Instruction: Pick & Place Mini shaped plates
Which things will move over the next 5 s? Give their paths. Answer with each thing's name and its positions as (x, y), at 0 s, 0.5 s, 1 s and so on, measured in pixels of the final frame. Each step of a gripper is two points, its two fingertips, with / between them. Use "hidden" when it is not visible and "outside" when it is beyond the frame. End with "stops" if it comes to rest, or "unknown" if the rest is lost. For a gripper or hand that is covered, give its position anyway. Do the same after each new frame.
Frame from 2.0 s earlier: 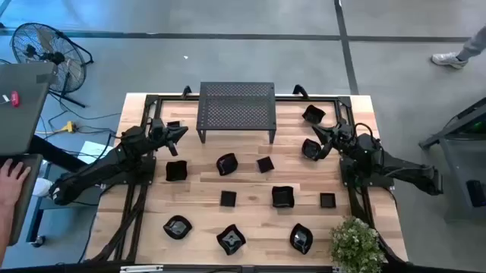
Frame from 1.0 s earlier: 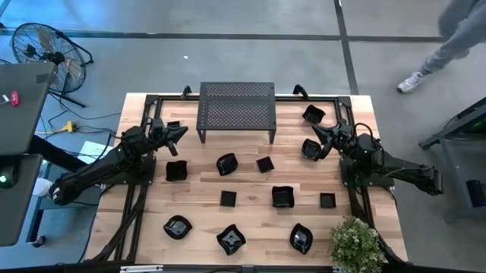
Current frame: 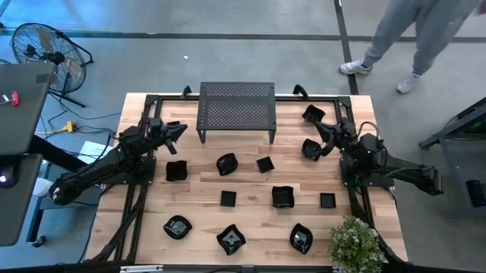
black flared square bowl: (283, 197) (283, 197) (283, 197) (282, 197) (277, 196) (263, 185) (247, 122) (241, 89) (239, 90) (238, 91) (235, 91)
robot's right gripper: (315, 122)/(315, 122) (316, 120)/(316, 120) (283, 167)/(283, 166) (281, 192)/(282, 187) (280, 189)/(280, 189) (270, 182)/(270, 182) (250, 110)/(250, 110) (248, 88)/(248, 88) (247, 87)/(247, 87) (244, 84)/(245, 84) (241, 82)/(242, 81)

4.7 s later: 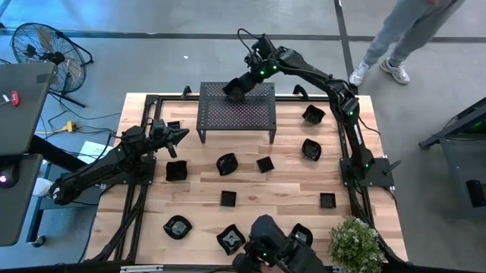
small black square dish: (173, 127) (173, 127) (173, 127) (173, 127) (173, 127) (173, 127) (173, 127) (173, 127) (171, 124) (172, 111) (199, 115)
robot's left gripper: (189, 131)/(189, 131) (190, 132)/(190, 132) (191, 139)/(191, 139) (188, 127)/(188, 127) (179, 123)/(180, 123) (176, 121)/(180, 120) (179, 125)/(184, 124) (180, 126)/(182, 126) (179, 124)/(179, 124) (181, 106)/(181, 106) (205, 112)/(205, 112)
robot's right gripper: (242, 82)/(242, 82) (242, 80)/(242, 80) (227, 107)/(227, 107) (228, 116)/(228, 116) (270, 112)/(270, 112) (281, 113)/(281, 113) stops

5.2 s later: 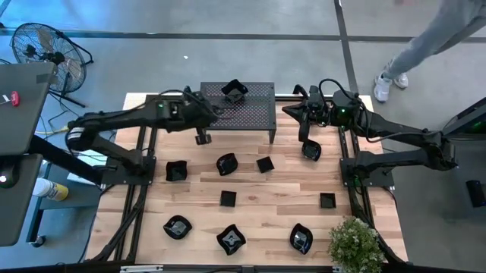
black leaf-shaped bowl: (301, 238) (301, 238) (301, 238) (301, 238) (301, 238) (301, 238) (301, 238) (301, 238) (299, 241) (289, 232) (264, 163)
robot's left gripper: (212, 115)/(212, 115) (216, 117)/(216, 117) (216, 117)/(216, 120) (214, 115)/(216, 120) (205, 110)/(205, 110) (204, 118)/(204, 118) (195, 117)/(195, 117) stops
robot's right gripper: (282, 109)/(282, 109) (282, 109)/(282, 109) (282, 109)/(282, 109) (282, 109)/(282, 109) (282, 109)/(282, 109) (285, 127)/(285, 127) (299, 205)/(298, 202) (297, 231)/(293, 225) (294, 231)/(293, 229) (292, 227)/(291, 227) (266, 150)/(266, 150)

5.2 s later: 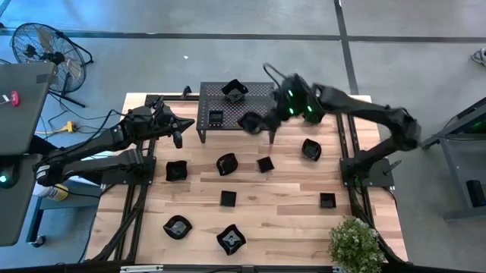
black leaf-shaped bowl: (251, 123) (252, 118) (252, 113) stops
black flared square bowl: (176, 171) (176, 171) (176, 171) (176, 171) (176, 171) (176, 171) (176, 171) (177, 172) (185, 165) (203, 120) (214, 104)
robot's left gripper: (195, 120)/(195, 120) (195, 120)/(195, 120) (194, 122)/(194, 122) (195, 132)/(195, 132) (198, 167)/(198, 167) (187, 178)/(188, 180) (181, 176)/(183, 181) (181, 179)/(181, 180) (190, 175)/(190, 175) (203, 127)/(203, 127) (225, 94)/(225, 94)
robot's right gripper: (262, 118)/(262, 118) (261, 106)/(261, 106) (261, 107)/(261, 106) (263, 108)/(263, 107) (271, 120)/(271, 120) (280, 118)/(280, 118) (280, 118)/(280, 118) (280, 117)/(280, 117) stops

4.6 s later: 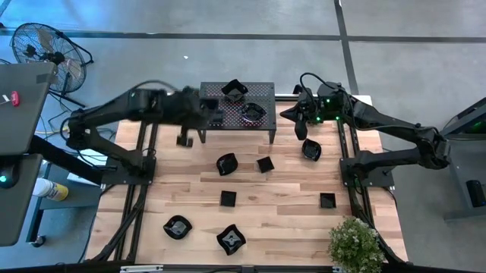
black flared square bowl: (207, 109) (215, 102) (224, 96) (233, 89) stops
black leaf-shaped bowl: (227, 164) (227, 164) (227, 164) (227, 164) (227, 164) (227, 164) (227, 164) (227, 164) (227, 164) (230, 166) (233, 147)
robot's left gripper: (206, 117)/(206, 117) (226, 93)/(226, 93) (230, 91)/(230, 91) (230, 92)/(230, 93) (230, 84)/(228, 89) (221, 109)/(221, 110) (202, 143)/(202, 143) (205, 160)/(205, 160) (216, 162)/(219, 163) (221, 164)/(221, 164) (226, 146)/(226, 146)
robot's right gripper: (279, 114)/(279, 114) (279, 113)/(279, 113) (280, 112)/(280, 112) (280, 112)/(280, 111) (279, 111)/(280, 111) (280, 115)/(280, 115) (277, 131)/(277, 131) stops

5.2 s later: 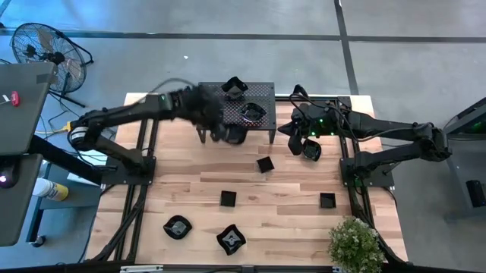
black leaf-shaped bowl: (235, 134) (250, 108) (252, 112) stops
small black square dish: (265, 165) (265, 165) (265, 165) (265, 165) (265, 165) (265, 165) (265, 165) (265, 165) (265, 165) (262, 163) (248, 149)
robot's left gripper: (228, 123)/(228, 123) (245, 98)/(245, 98) (249, 103)/(249, 103) (248, 97)/(249, 101) (237, 93)/(237, 93) (218, 109)/(218, 109) (199, 139)/(199, 139) (199, 143)/(199, 143) (198, 143)/(198, 143) (199, 143)/(199, 143) (205, 134)/(206, 136)
robot's right gripper: (277, 130)/(277, 130) (277, 128)/(277, 128) (276, 127)/(276, 127) (277, 125)/(277, 124) (277, 124)/(277, 124) (276, 130)/(276, 129) (272, 148)/(272, 148) (271, 165)/(274, 163) (270, 166)/(273, 165) (268, 166)/(268, 166) (253, 146)/(253, 146)

